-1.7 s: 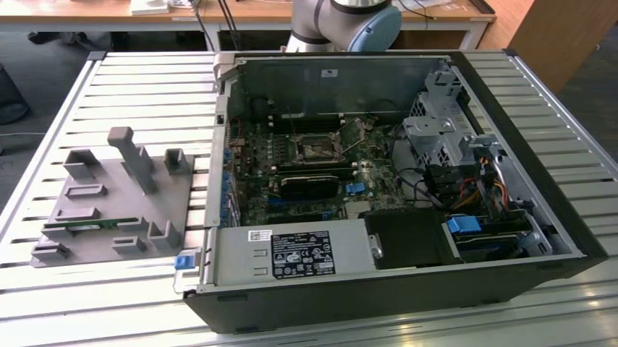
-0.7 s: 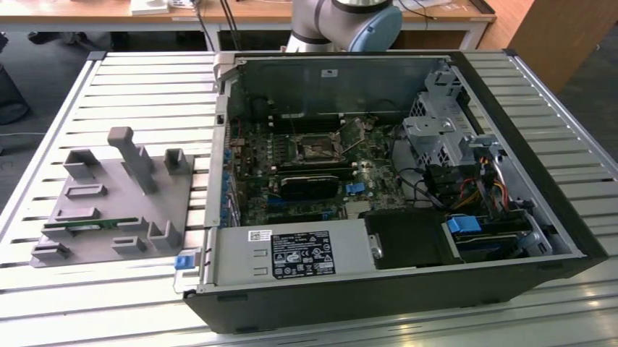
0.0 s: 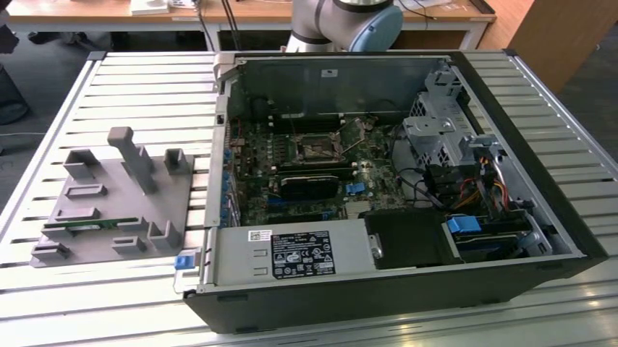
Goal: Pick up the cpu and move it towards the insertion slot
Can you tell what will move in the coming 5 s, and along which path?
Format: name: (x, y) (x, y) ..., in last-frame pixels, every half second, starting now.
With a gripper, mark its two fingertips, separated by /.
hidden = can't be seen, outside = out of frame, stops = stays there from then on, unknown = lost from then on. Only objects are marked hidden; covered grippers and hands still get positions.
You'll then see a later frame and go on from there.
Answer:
square metallic CPU chip: hidden hidden (2, 44) (6, 44) (12, 44) (18, 44) (23, 44) (30, 44) (37, 44) (43, 44) (49, 44)
gripper: (4, 45)/outside (12, 45)/outside (19, 45)/outside (28, 45)/outside (35, 45)/outside (43, 45)/outside (50, 45)/(1, 46) (56, 44)/(7, 46) (63, 44)/(14, 46) (69, 44)/(21, 46) (75, 44)/(27, 46)

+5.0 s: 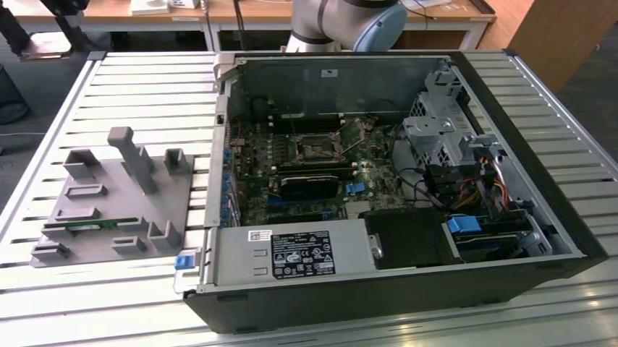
square metallic CPU chip: (49, 44) (56, 44) (62, 44) (69, 44) (76, 44) (82, 44) (89, 44) (96, 44) (104, 44) (111, 44) (118, 44)
gripper: (75, 44)/(27, 46) (82, 44)/(34, 46) (88, 44)/(41, 46) (95, 44)/(47, 46) (102, 44)/(54, 46) (108, 44)/(61, 46) (114, 44)/(67, 46) (121, 43)/(74, 46) (129, 43)/(82, 46) (136, 43)/(90, 46) (142, 43)/(96, 45)

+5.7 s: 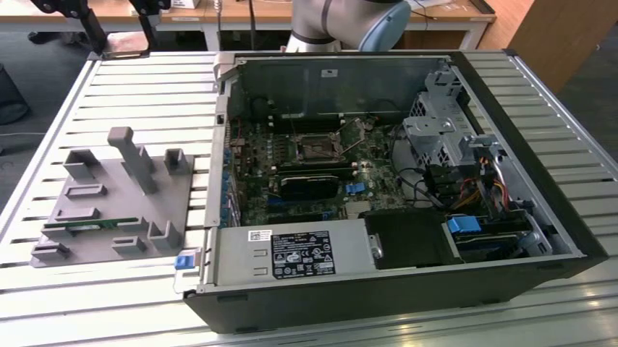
square metallic CPU chip: (127, 44) (133, 44) (141, 44) (150, 44) (159, 44) (167, 44) (174, 44) (182, 44) (192, 43) (198, 43) (205, 43)
gripper: (151, 43)/(105, 45) (157, 43)/(112, 45) (165, 43)/(120, 45) (175, 43)/(130, 45) (183, 43)/(138, 45) (190, 43)/(146, 45) (198, 43)/(154, 45) (206, 43)/(162, 45) (214, 42)/(171, 45) (221, 42)/(178, 45) (228, 42)/(185, 45)

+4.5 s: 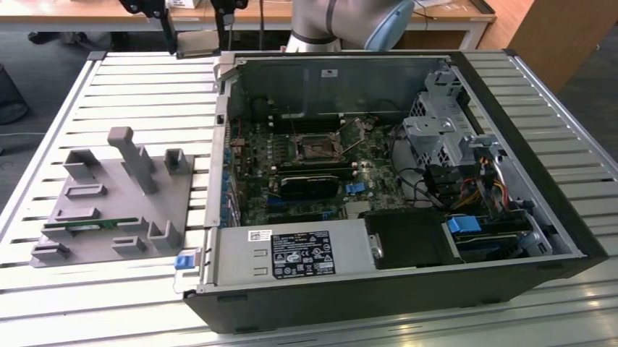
square metallic CPU chip: (198, 43) (205, 43) (213, 43) (221, 43) (230, 42) (240, 40) (249, 38) (256, 37) (266, 34) (276, 31) (285, 28)
gripper: (221, 42)/(178, 45) (228, 42)/(185, 45) (236, 42)/(193, 45) (243, 42)/(201, 44) (252, 42)/(210, 44) (261, 41)/(220, 43) (268, 37)/(227, 40) (275, 34)/(235, 37) (284, 32)/(245, 34) (293, 30)/(255, 32) (301, 28)/(264, 30)

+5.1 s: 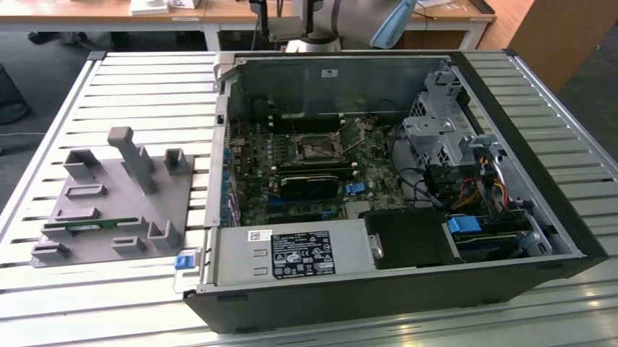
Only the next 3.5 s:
square metallic CPU chip: (287, 28) (292, 23) (297, 18) (300, 12) (307, 8) (313, 6) (318, 6) (322, 5)
gripper: (303, 28)/(266, 30) (311, 23)/(275, 25) (313, 17)/(278, 18) (315, 11)/(281, 13) (321, 8)/(288, 10) (327, 7)/(295, 9) (332, 7)/(300, 8) (337, 7)/(305, 8)

